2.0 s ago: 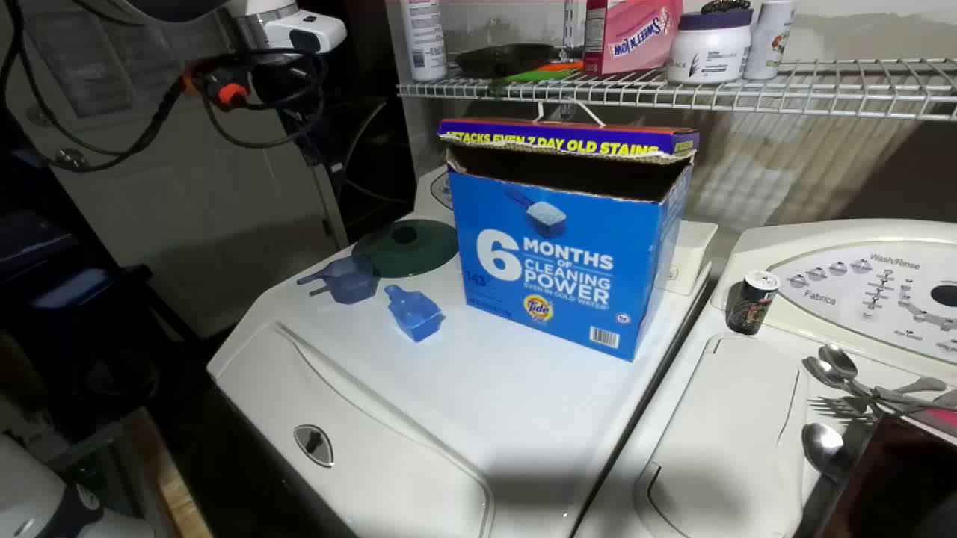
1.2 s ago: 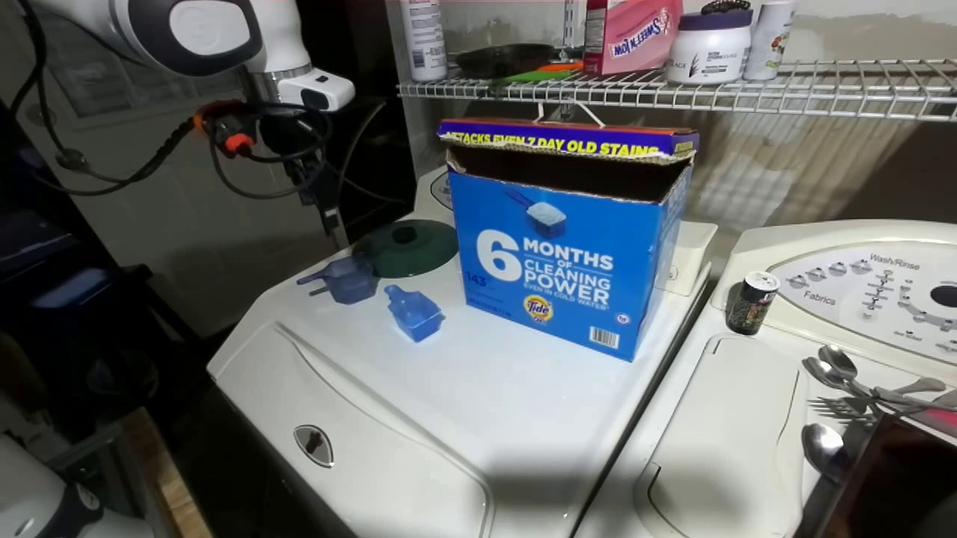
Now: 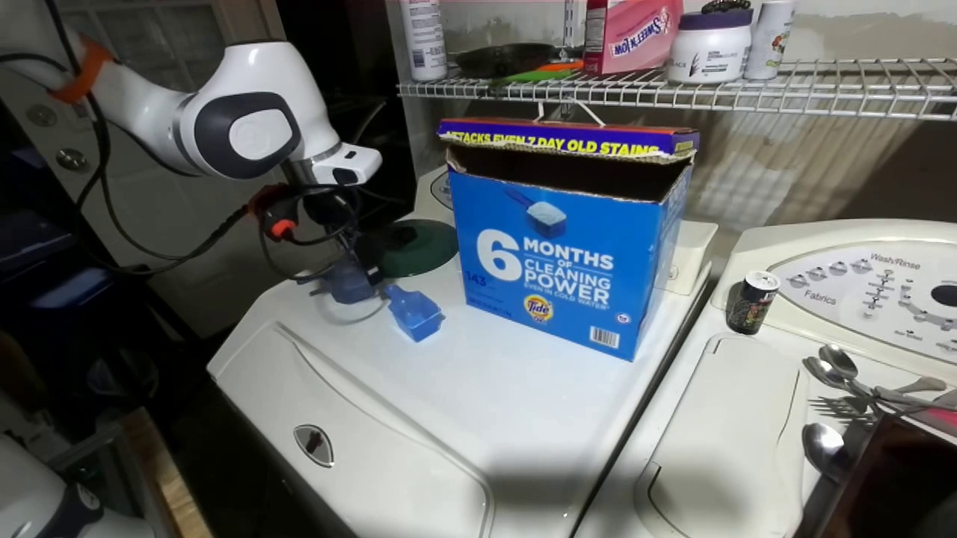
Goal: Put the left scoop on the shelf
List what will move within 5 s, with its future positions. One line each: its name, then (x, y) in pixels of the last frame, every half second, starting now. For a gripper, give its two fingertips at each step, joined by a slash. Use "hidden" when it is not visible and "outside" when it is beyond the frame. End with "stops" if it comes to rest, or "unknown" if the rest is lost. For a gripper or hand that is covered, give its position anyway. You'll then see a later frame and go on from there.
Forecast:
gripper: (375, 278)/(357, 257) (389, 279)/(370, 257) (388, 273)/(370, 249) (381, 276)/(364, 252) (377, 282)/(362, 259) (377, 281)/(360, 256) (370, 281)/(353, 257) (362, 278)/(346, 253) (355, 288)/(338, 264) (359, 292)/(343, 274) (372, 281)/(366, 274)

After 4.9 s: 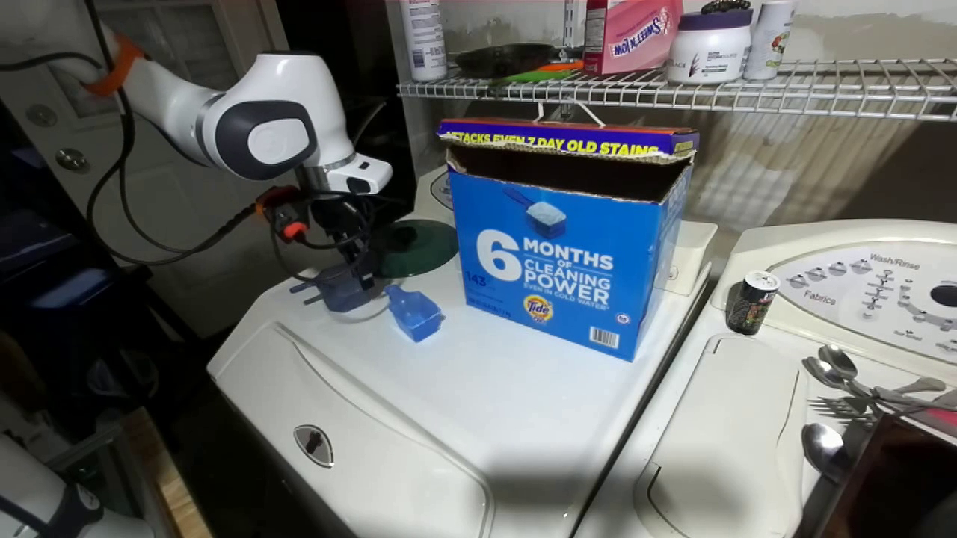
dark blue translucent scoop: (339, 285) (352, 277) (353, 235) (357, 148) (369, 123) (414, 51) (462, 4) (480, 2) hidden hidden hidden
gripper: (369, 284)/(360, 274) (375, 273)/(375, 273) (375, 223)/(375, 222) (374, 114)/(374, 114) (384, 87)/(384, 87) (412, 10)/(412, 11) outside outside outside outside outside

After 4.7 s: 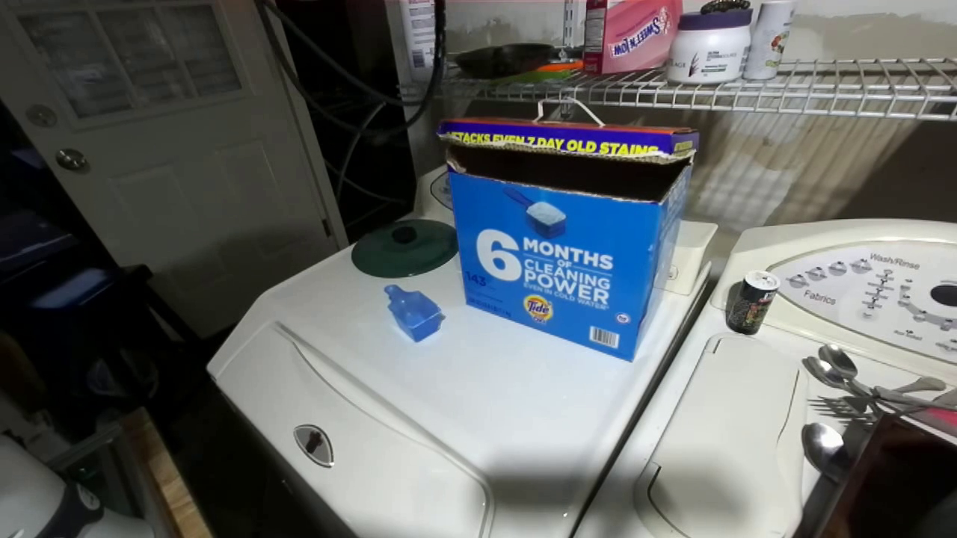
dark blue translucent scoop: hidden hidden hidden hidden hidden (652, 0) (640, 4) (631, 9) (628, 14) (624, 22) (621, 26)

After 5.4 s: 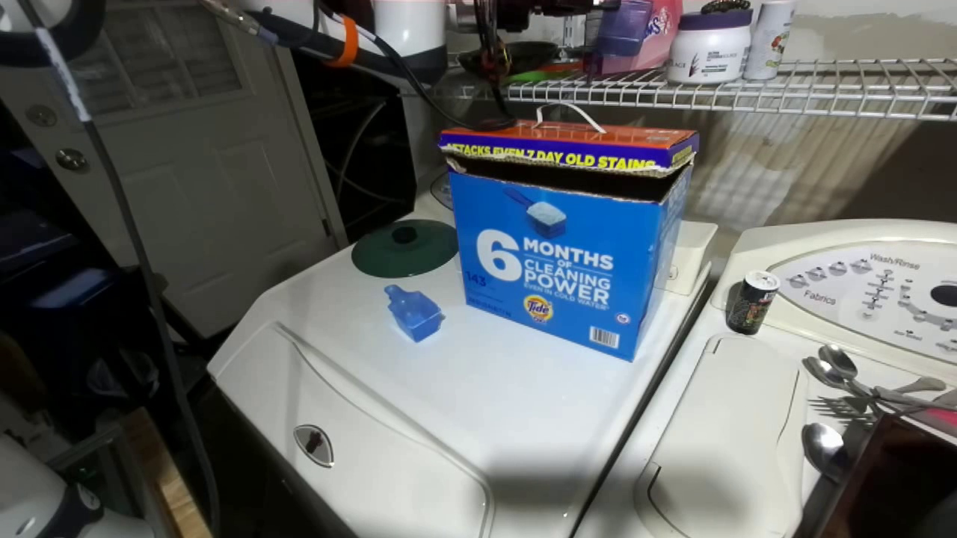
dark blue translucent scoop: (619, 30) (617, 36) (615, 42) (612, 47) (610, 53) (599, 47) (587, 40) (576, 34) (585, 47) (592, 57) (592, 57)
gripper: outside (613, 9)/(613, 9) (611, 15)/(611, 15) (607, 21)/(607, 21) (606, 28)/(606, 28) (606, 28)/(604, 31) outside/(596, 11) outside outside outside outside

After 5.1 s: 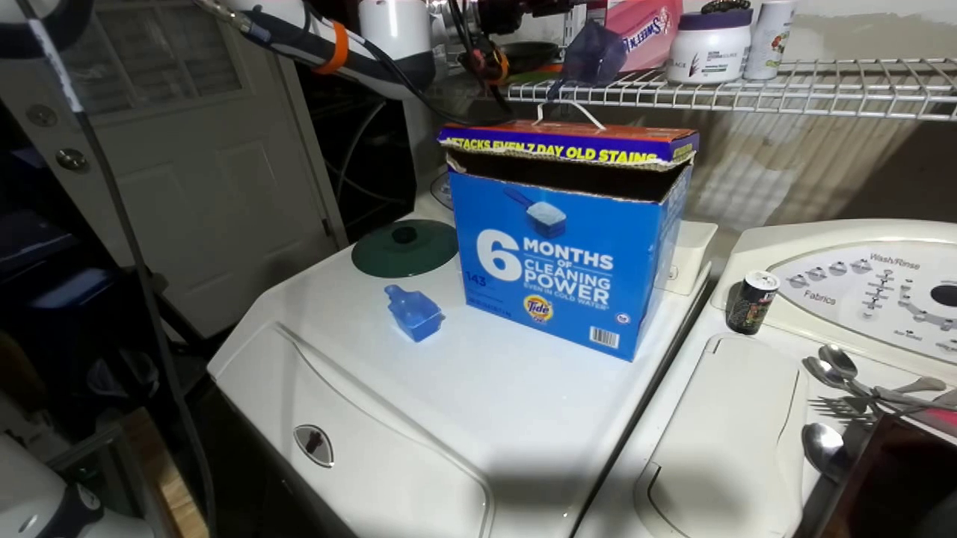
dark blue translucent scoop: (592, 57) (592, 57) (592, 57) (594, 56) (594, 51) (600, 40) (607, 30) (613, 29) (618, 30) (619, 38) (622, 43)
gripper: outside outside (584, 11)/(582, 20) (591, 20)/(589, 25) (594, 20)/(594, 21) outside outside outside outside (614, 6)/(614, 7) (615, 14)/(614, 14)

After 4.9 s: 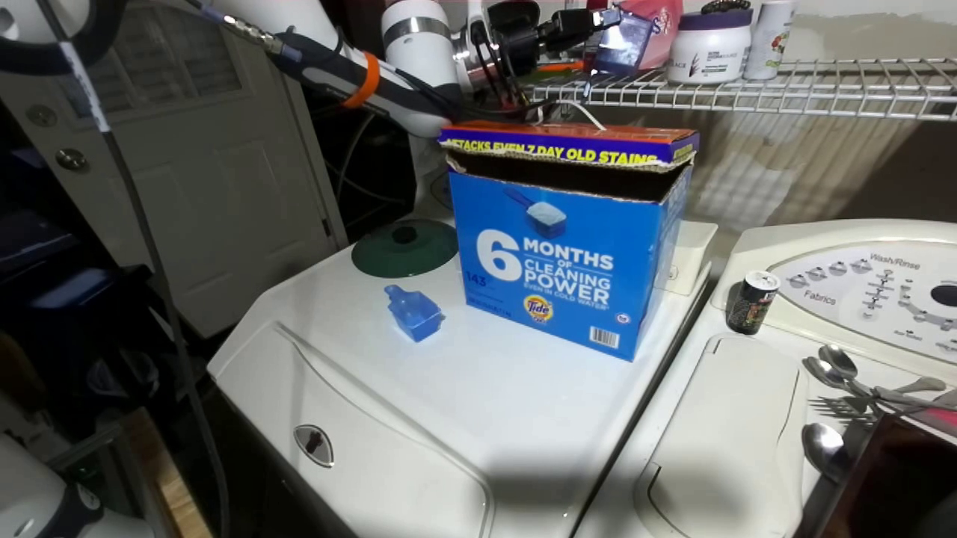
gripper: (615, 15)/(614, 15) (615, 6)/(614, 6) outside (614, 5)/(613, 6) (614, 9)/(612, 11) (612, 6)/(605, 16) (603, 3)/(595, 15) outside outside outside outside

